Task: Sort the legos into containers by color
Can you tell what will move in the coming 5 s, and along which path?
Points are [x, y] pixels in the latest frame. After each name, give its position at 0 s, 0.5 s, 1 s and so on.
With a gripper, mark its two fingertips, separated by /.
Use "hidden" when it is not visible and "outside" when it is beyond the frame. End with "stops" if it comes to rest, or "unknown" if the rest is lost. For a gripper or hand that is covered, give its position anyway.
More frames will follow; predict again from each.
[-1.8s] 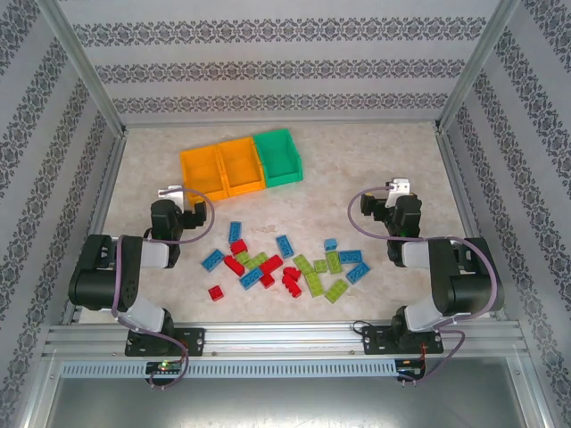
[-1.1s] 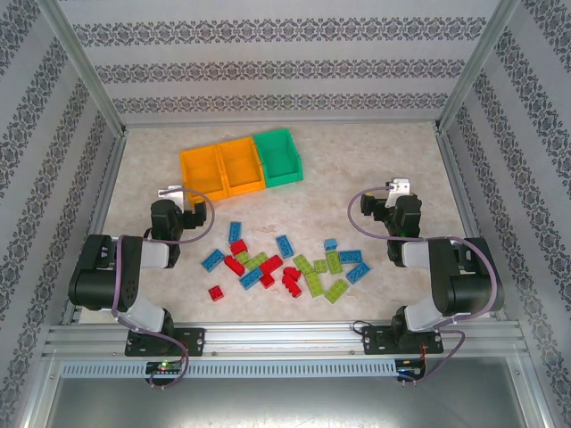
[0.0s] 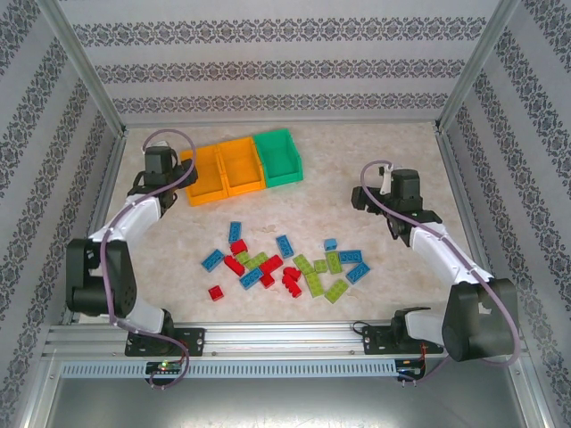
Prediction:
orange bin: [203, 175] [203, 175] [219, 178] [235, 180] [244, 184] stops
orange bin: [242, 166] [242, 166] [258, 171] [275, 176] [284, 181] stops
green bin: [278, 158] [278, 158] [297, 166] [315, 173] [323, 178] stops
robot's left gripper: [162, 175]/[187, 167] [175, 183]/[191, 178] [191, 184]/[195, 182] [219, 187]/[224, 186] [227, 190]/[232, 189] [222, 194]/[235, 193] [212, 193]/[234, 191] [210, 202]/[235, 203] [214, 215]/[236, 217] [223, 227]/[241, 228] [232, 229]/[240, 230]
robot's right gripper: [358, 192]/[384, 195] [348, 217]/[375, 219] [326, 235]/[352, 233] [320, 243]/[344, 239] [321, 245]/[340, 241] [322, 246]/[335, 243] [324, 231]/[333, 229] [324, 179]/[334, 180] [316, 179]/[332, 180] [314, 180]/[337, 182] [323, 181]/[347, 183]

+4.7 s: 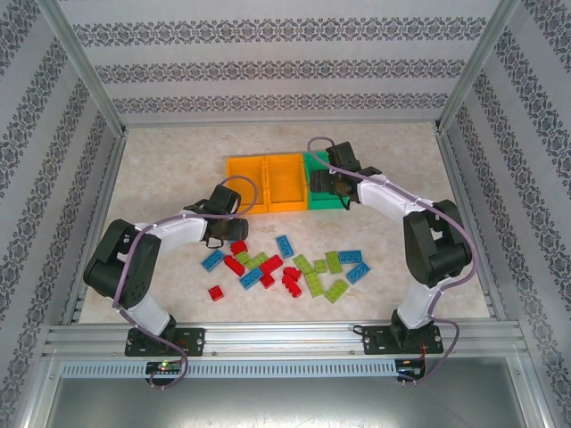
small blue brick: hidden hidden hidden [322, 185] [322, 185] hidden [329, 175] [329, 175] [329, 175] hidden hidden
long blue brick: [235, 232] hidden hidden hidden [320, 179] [318, 188] stops
robot's left gripper: [226, 230]/[242, 231] [230, 227]/[238, 227] [263, 178]/[272, 179] [313, 160]/[320, 162] [315, 163]/[330, 163] [311, 171]/[328, 174] [304, 176]/[322, 179] [295, 177]/[314, 180] [261, 192]/[287, 197] [226, 209]/[256, 213] [223, 228]/[250, 228]
robot's right gripper: [317, 182]/[340, 183] [329, 186]/[354, 188] [345, 218]/[372, 223] [345, 237]/[372, 243] [337, 247]/[366, 251] [339, 257]/[367, 260] [340, 256]/[365, 259] [339, 243]/[359, 245] [330, 185]/[347, 188] [318, 172]/[340, 177] [318, 174]/[342, 179]

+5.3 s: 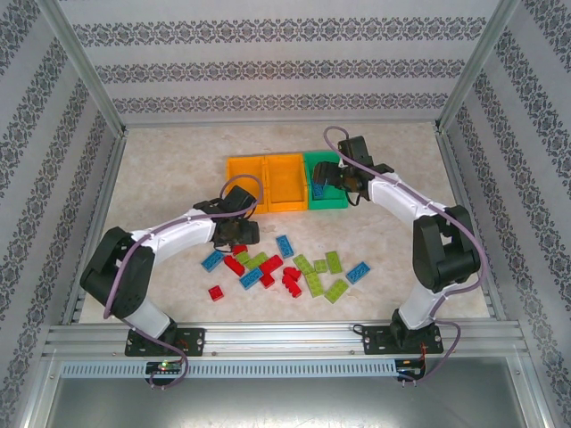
small red brick: [238, 247] [240, 247] [241, 247] [242, 247] [243, 247] [249, 219] [250, 206] [250, 198] [250, 191] hidden [249, 190]
robot's left gripper: [229, 239]/[252, 237] [232, 244]/[252, 241] [235, 239]/[256, 236] [232, 244]/[253, 241] [236, 245]/[250, 243] [240, 220]/[252, 219] [235, 182]/[246, 181] [236, 179]/[258, 178] [220, 185]/[250, 183] [216, 194]/[246, 191] [213, 209]/[243, 207]
robot's right gripper: [320, 174]/[344, 180] [325, 175]/[350, 181] [328, 179]/[352, 185] [329, 178]/[354, 184] [331, 179]/[356, 186] [335, 188]/[360, 194] [312, 216]/[337, 216] [278, 242]/[300, 235] [275, 248]/[294, 241] [284, 237]/[293, 234] [318, 182]/[328, 183]

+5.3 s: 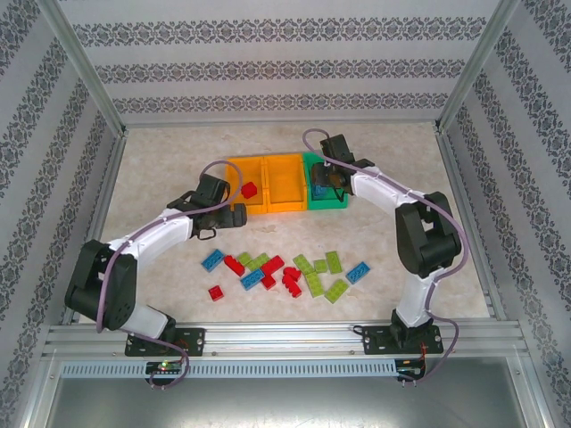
long blue brick: [212, 260] [212, 260] [212, 260] [212, 260] [212, 261] [214, 253] [217, 242] hidden hidden [331, 186] [331, 186]
robot's left gripper: [209, 217]/[239, 215] [199, 237]/[230, 230] [198, 261]/[227, 247] [200, 266]/[227, 249] [201, 268]/[224, 253] [204, 266]/[221, 255] [224, 209]/[241, 200] [304, 165]/[319, 161] [318, 167]/[334, 163] [315, 170]/[338, 165] [308, 169]/[332, 167]
robot's right gripper: [317, 175]/[330, 176] [313, 177]/[338, 178] [315, 181]/[341, 182] [321, 182]/[350, 183] [326, 183]/[356, 184] [334, 183]/[364, 186] [356, 194]/[386, 202] [359, 214]/[387, 226] [362, 232]/[388, 249] [353, 256]/[376, 275] [349, 267]/[369, 282]

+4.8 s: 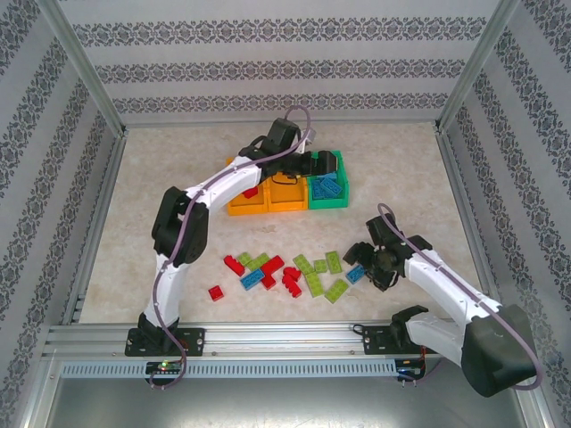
long red brick: [234, 265] [234, 265] [234, 265] [234, 265] [234, 265] [234, 265] [234, 265] [234, 267] [231, 273] [230, 263] [231, 230]
robot's left gripper: [311, 171]/[334, 167] [303, 172]/[326, 172] [292, 180]/[317, 180] [255, 190]/[285, 191] [225, 224]/[256, 225] [215, 253]/[245, 248] [219, 264]/[238, 256] [220, 268]/[235, 262] [224, 265]/[233, 261] [223, 258]/[231, 255] [224, 221]/[233, 219]
robot's right gripper: [350, 262]/[370, 280] [351, 270]/[366, 281] [355, 255]/[363, 260] [329, 175]/[337, 178] [319, 167]/[334, 170] [315, 166]/[335, 170] [314, 167]/[337, 173] [314, 169]/[337, 175] [318, 167]/[340, 174] [318, 169]/[341, 176] [320, 170]/[344, 177]

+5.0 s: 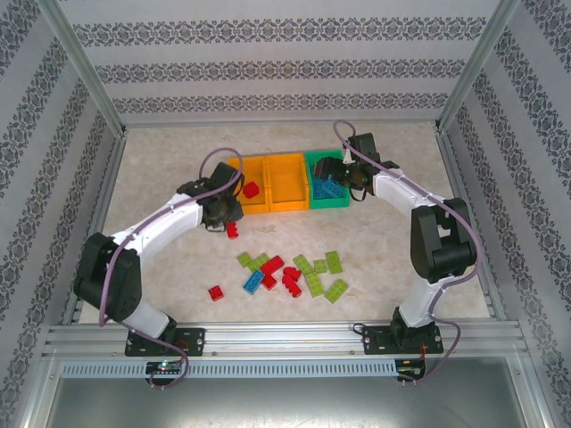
long red brick: [231, 227] [237, 182] [243, 177] [243, 181] stops
robot's left gripper: [225, 217]/[233, 215] [233, 168]/[241, 167] [232, 167]/[250, 164] [216, 174]/[245, 168] [199, 189]/[230, 181] [199, 190]/[229, 182] [197, 191]/[227, 183] [188, 196]/[218, 186] [187, 197]/[217, 187] [186, 199]/[216, 189] [178, 232]/[209, 221]
robot's right gripper: [321, 171]/[344, 178] [311, 199]/[334, 201] [272, 255]/[290, 235] [248, 289]/[260, 262] [247, 293]/[259, 267] [247, 288]/[258, 267] [242, 283]/[252, 264] [242, 268]/[254, 250] [268, 243]/[283, 229] [310, 215]/[327, 207] [317, 175]/[336, 171]

